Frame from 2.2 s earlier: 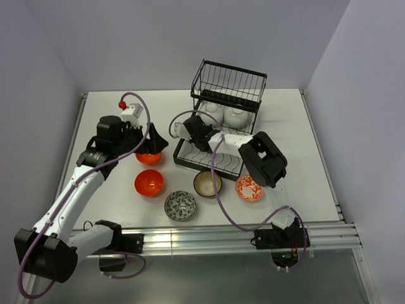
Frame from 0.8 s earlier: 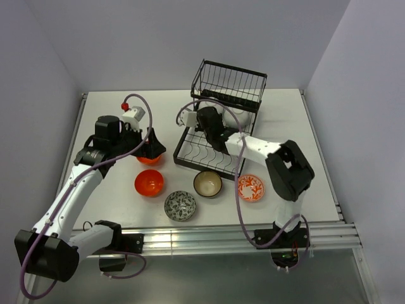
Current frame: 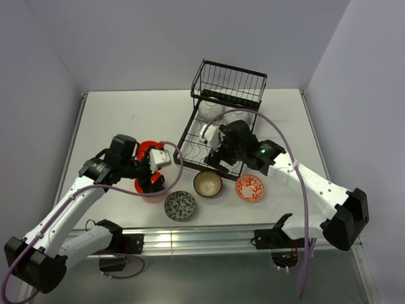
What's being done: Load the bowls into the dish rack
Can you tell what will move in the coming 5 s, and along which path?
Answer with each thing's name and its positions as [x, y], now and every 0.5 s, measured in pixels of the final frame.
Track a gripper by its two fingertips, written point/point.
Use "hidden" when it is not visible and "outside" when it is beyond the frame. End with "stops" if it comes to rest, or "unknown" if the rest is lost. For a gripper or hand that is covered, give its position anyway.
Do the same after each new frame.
pink bowl with black floral interior: [180, 206] [180, 206] [180, 206] [181, 205] [182, 202] [199, 173] [216, 151] [226, 144] [233, 150] [236, 155] [237, 156]
robot's left gripper: [160, 168]/[166, 188] [170, 195]/[168, 213] [174, 208]/[169, 223] [175, 208]/[172, 217] [178, 215]/[178, 216] [202, 209]/[202, 210] [217, 156]/[217, 156] [227, 143]/[227, 143] [235, 148]/[235, 148] stops
robot's right gripper: [215, 164]/[225, 143] [237, 156]/[252, 142] [239, 148]/[256, 136] [239, 149]/[255, 138] [239, 149]/[255, 138] [239, 138]/[254, 127] [250, 122]/[265, 115] [252, 121]/[267, 115] stops

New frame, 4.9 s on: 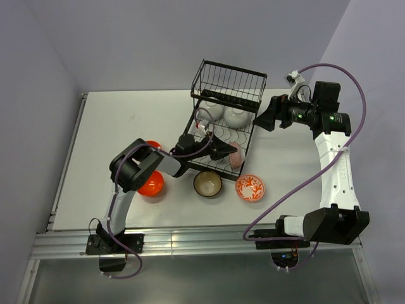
dark brown bowl with beige interior: [208, 184] [208, 184] [208, 184] [208, 184] [208, 184] [208, 184] [207, 184] [214, 178] [212, 153] [214, 140] [217, 145]
robot's left gripper: [237, 150]/[237, 150] [234, 153]/[235, 150] [228, 148]/[231, 145] [214, 146]/[218, 147] [201, 172]/[199, 187] [204, 187]/[198, 199] [201, 195]/[200, 197] [205, 197]/[204, 198] [207, 143]/[207, 143] [211, 131]/[211, 130] [214, 137]/[214, 136]

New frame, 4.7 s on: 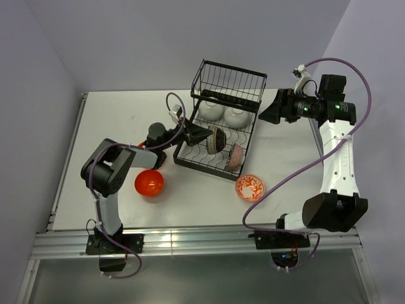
dark brown bowl with beige interior: [216, 140] [217, 148] [221, 150] [220, 152] stops
orange and white patterned bowl: [250, 188] [250, 188] [250, 188] [250, 188] [250, 188] [250, 188] [250, 188] [250, 188] [250, 191] [250, 194] [241, 185]
robot's left gripper: [213, 132]/[213, 132] [214, 140]/[214, 139] [218, 141]/[218, 140] [217, 142]/[217, 141] [216, 142]/[217, 137] [199, 136]/[207, 132] [225, 168]/[223, 181] [242, 190]/[235, 199] [246, 196]/[240, 201] [242, 210]/[242, 211] [237, 190]/[236, 191]
robot's right gripper: [259, 116]/[273, 113] [260, 116]/[274, 113] [260, 116]/[274, 114] [260, 117]/[274, 114] [260, 118]/[274, 115] [262, 120]/[277, 115] [262, 114]/[277, 111] [269, 103]/[280, 102] [268, 107]/[279, 106] [269, 107]/[280, 105] [270, 102]/[282, 100]

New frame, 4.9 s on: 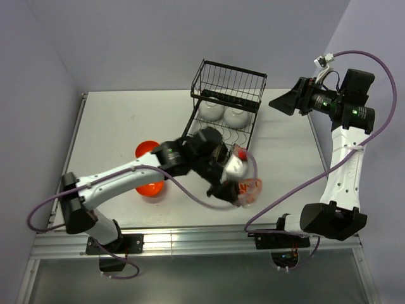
orange and white patterned bowl: [247, 192] [199, 140] [193, 137] [196, 142] [199, 146] [201, 148] stops
robot's left gripper: [241, 203]/[241, 204] [200, 140]/[201, 139] [193, 130]/[193, 129] [194, 131]/[194, 131] [200, 138]/[200, 137] [201, 139]/[201, 138] [201, 141]/[202, 136] [193, 131]/[196, 127] [161, 159]/[164, 166] [138, 191]/[135, 202] [143, 187]/[139, 197]
robot's right gripper: [270, 102]/[282, 100] [270, 102]/[282, 101] [270, 103]/[283, 102] [270, 104]/[283, 103] [270, 105]/[283, 104] [270, 106]/[283, 104] [270, 108]/[283, 107] [271, 111]/[285, 109] [269, 115]/[285, 111] [266, 117]/[281, 112] [263, 118]/[278, 113]

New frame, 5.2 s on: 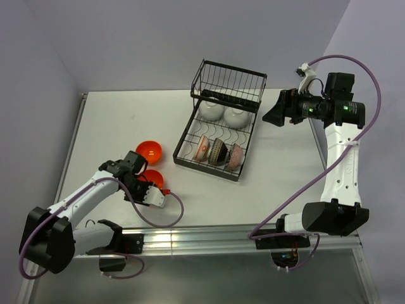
plain orange bowl: [149, 183] [186, 145] [215, 106] [219, 76] [209, 78] [209, 80] [208, 81] stops
robot's left gripper: [144, 194]/[141, 201] [168, 187]/[168, 187] [220, 105]/[220, 105] [219, 72]/[219, 72] [207, 74]/[207, 74] [206, 76]/[206, 75] [204, 78]/[204, 77] [204, 79]/[203, 78] [203, 83]/[203, 81] [202, 90]/[203, 80] [192, 94]/[193, 84]
robot's right gripper: [263, 118]/[278, 113] [263, 118]/[278, 114] [263, 115]/[278, 112] [262, 114]/[277, 111] [262, 114]/[277, 111] [262, 100]/[278, 99] [254, 87]/[265, 86] [226, 68]/[231, 69] [217, 73]/[222, 73] [212, 75]/[218, 75] [210, 74]/[224, 73]

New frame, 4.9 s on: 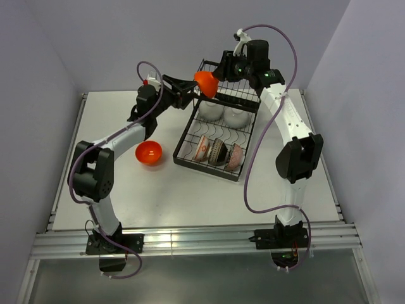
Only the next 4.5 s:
plain orange bowl: [207, 84] [208, 83] [207, 83] [207, 83] [207, 83] [209, 81] [211, 79] [217, 80] [224, 84] [231, 88]
robot's left gripper: [195, 93]/[196, 82] [183, 94]/[185, 84] [183, 99]/[188, 90] [182, 97]/[187, 89] [180, 96]/[185, 88] [180, 96]/[185, 89] [180, 99]/[185, 91] [180, 99]/[185, 91] [180, 99]/[185, 91] [172, 100]/[179, 93]
robot's right gripper: [212, 75]/[220, 74] [211, 70]/[228, 66] [208, 81]/[224, 70] [202, 89]/[217, 77] [200, 90]/[216, 77] [204, 89]/[216, 78] [207, 88]/[218, 76] [212, 86]/[223, 73] [213, 90]/[224, 72] [209, 91]/[221, 72]

